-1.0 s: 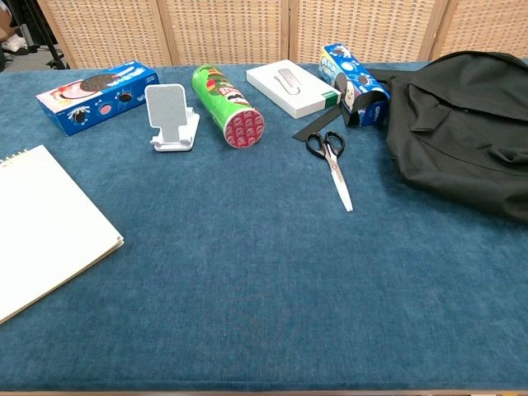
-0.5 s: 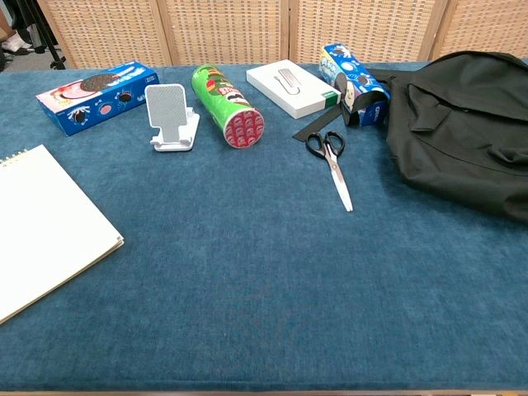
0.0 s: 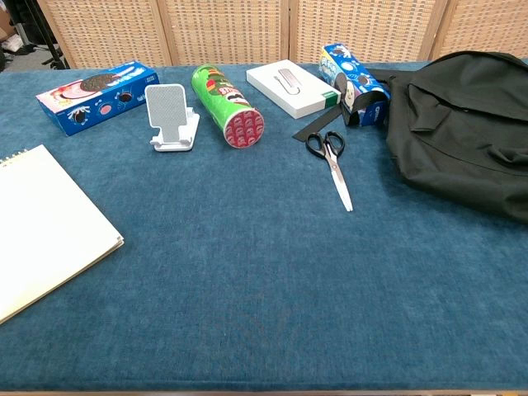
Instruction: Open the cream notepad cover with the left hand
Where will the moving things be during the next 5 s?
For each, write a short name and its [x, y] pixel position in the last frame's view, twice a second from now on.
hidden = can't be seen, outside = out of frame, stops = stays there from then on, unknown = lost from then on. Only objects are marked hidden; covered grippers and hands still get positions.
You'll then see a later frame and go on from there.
cream spiral notepad: [43, 231] [43, 231] [43, 231] [43, 231] [43, 231] [44, 227] [45, 230] [45, 240] [47, 257] [45, 257] [41, 235]

